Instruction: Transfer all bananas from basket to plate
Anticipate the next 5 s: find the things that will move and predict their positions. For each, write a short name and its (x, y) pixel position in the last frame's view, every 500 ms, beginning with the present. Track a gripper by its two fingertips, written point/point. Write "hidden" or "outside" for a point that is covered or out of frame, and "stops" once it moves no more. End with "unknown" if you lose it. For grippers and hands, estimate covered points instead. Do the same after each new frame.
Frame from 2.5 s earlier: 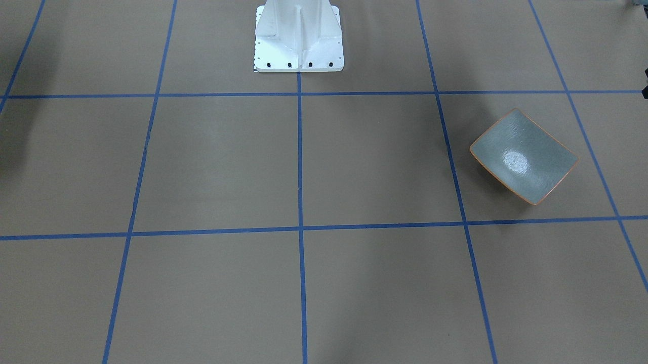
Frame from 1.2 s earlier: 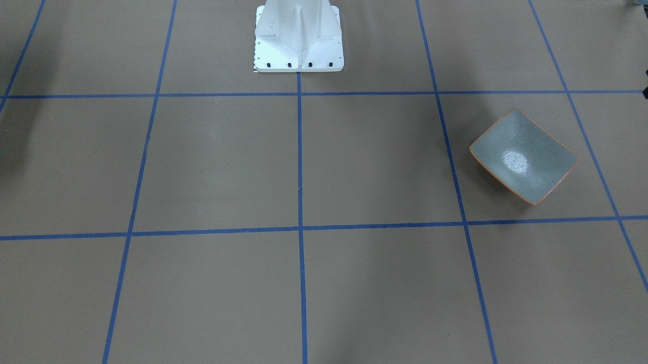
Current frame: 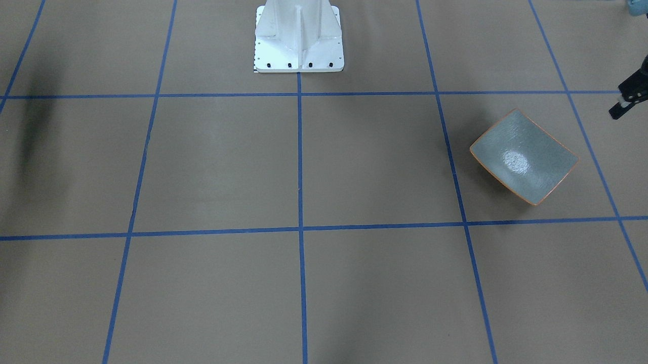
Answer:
small yellow banana: hidden (59, 186) (151, 171) (252, 155) (273, 150) (293, 144) (310, 138) (317, 127) (323, 118) (326, 114) (328, 111)
robot's left gripper: outside/(611, 117) (530, 139)/(487, 131) (443, 146)/(401, 132) (384, 138)/(346, 121) (363, 127)/(326, 109) (362, 120)/(325, 100) (367, 107)/(331, 85) (360, 110)/(325, 86) (354, 110)/(322, 86) (345, 104)/(316, 81) (339, 101)/(314, 81)
robot's right gripper: outside (49, 172)/(32, 173) (187, 158)/(171, 159) (258, 141)/(241, 143) (296, 134)/(279, 136) (315, 126)/(299, 132) (312, 125)/(297, 133) (319, 113)/(306, 124) (323, 104)/(312, 117) (325, 102)/(315, 115) (326, 99)/(315, 113)

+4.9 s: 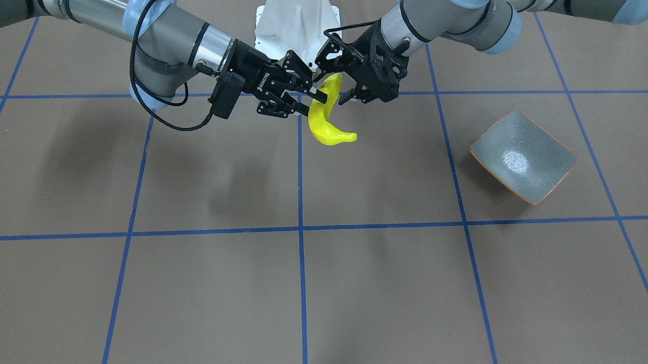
small yellow banana: (327, 111) (330, 111) (334, 111) (337, 111) (420, 128) (498, 145) (517, 157) (536, 170) (538, 172) (529, 164) (522, 158)
robot's left gripper: (340, 102)/(314, 80) (334, 99)/(316, 84) (331, 98)/(318, 87) (339, 98)/(325, 87) (415, 107)/(402, 102) (483, 123)/(470, 123) (524, 136)/(510, 138) (526, 149)/(512, 151) (528, 149)/(514, 152) (535, 147)/(508, 151) (524, 135)/(490, 137)
robot's right gripper: (326, 100)/(316, 113) (324, 95)/(315, 110) (325, 87)/(312, 109) (303, 84)/(286, 117) (238, 123)/(222, 148) (210, 146)/(194, 166) (200, 156)/(183, 173) (199, 157)/(182, 174) (201, 158)/(184, 175) (201, 158)/(184, 175) (194, 156)/(178, 173)

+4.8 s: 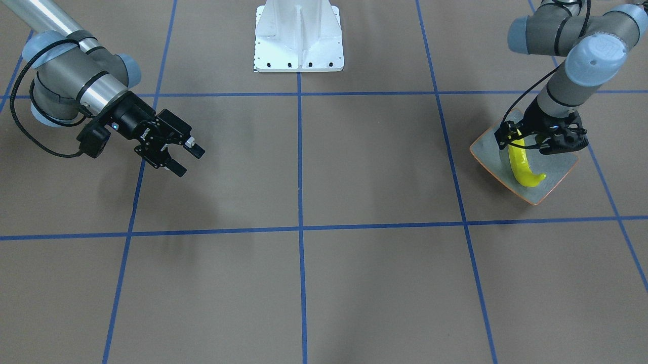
robot's left gripper: (535, 143)/(501, 147) (512, 128)/(478, 128) (502, 129)/(467, 128) (495, 131)/(460, 129) (483, 130)/(449, 130) stops
robot's right gripper: (201, 157)/(184, 174) (161, 159)/(144, 174) (43, 168)/(21, 179) outside outside outside outside outside outside outside outside

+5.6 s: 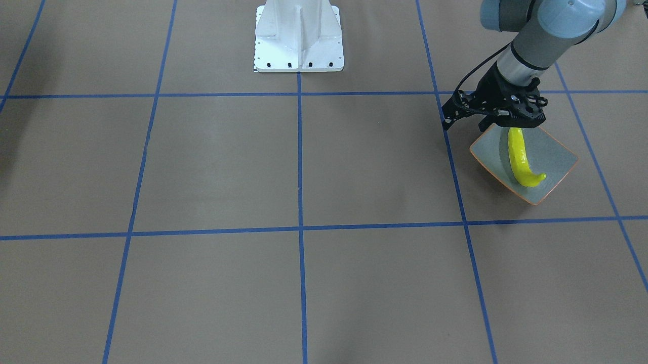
large yellow banana: hidden hidden hidden hidden hidden (80, 209) (128, 199) (182, 185) (231, 169) (265, 150) (286, 127)
robot's left gripper: (478, 130)/(445, 128) (478, 129)/(444, 128) (476, 131)/(442, 129) (471, 134)/(437, 131) (448, 145)/(414, 144) (418, 153)/(382, 153) (410, 157)/(376, 159) (404, 151)/(370, 153) (384, 142)/(351, 147) (363, 138)/(333, 142) (339, 144)/(311, 149)
robot's right gripper: outside outside outside outside outside (63, 180)/(53, 179) (154, 166)/(143, 166) (180, 163)/(170, 163) (243, 146)/(234, 147) (268, 119)/(262, 120) (290, 94)/(284, 96)

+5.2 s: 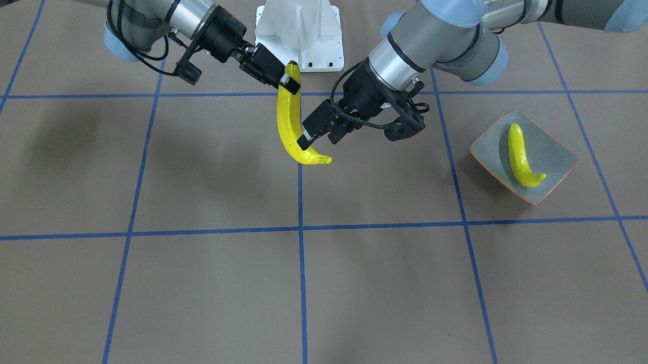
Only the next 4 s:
large yellow banana: (294, 118) (298, 117) (303, 115) (304, 114) (357, 124) (411, 135) (479, 141) (531, 140) (549, 138)
robot's left gripper: (330, 142)/(302, 146) (319, 134)/(291, 138) (309, 134)/(291, 137) (305, 134)/(293, 136) (322, 137)/(309, 138) (394, 148)/(382, 148) (479, 163)/(467, 162) (540, 157)/(526, 156) (563, 151)/(548, 151)
robot's right gripper: (297, 90)/(291, 92) (305, 88)/(299, 91) (308, 86)/(302, 89) (308, 75)/(300, 80) (279, 56)/(270, 67) (221, 92)/(212, 100) (192, 134)/(179, 137) (186, 151)/(172, 151) (185, 155)/(170, 155)

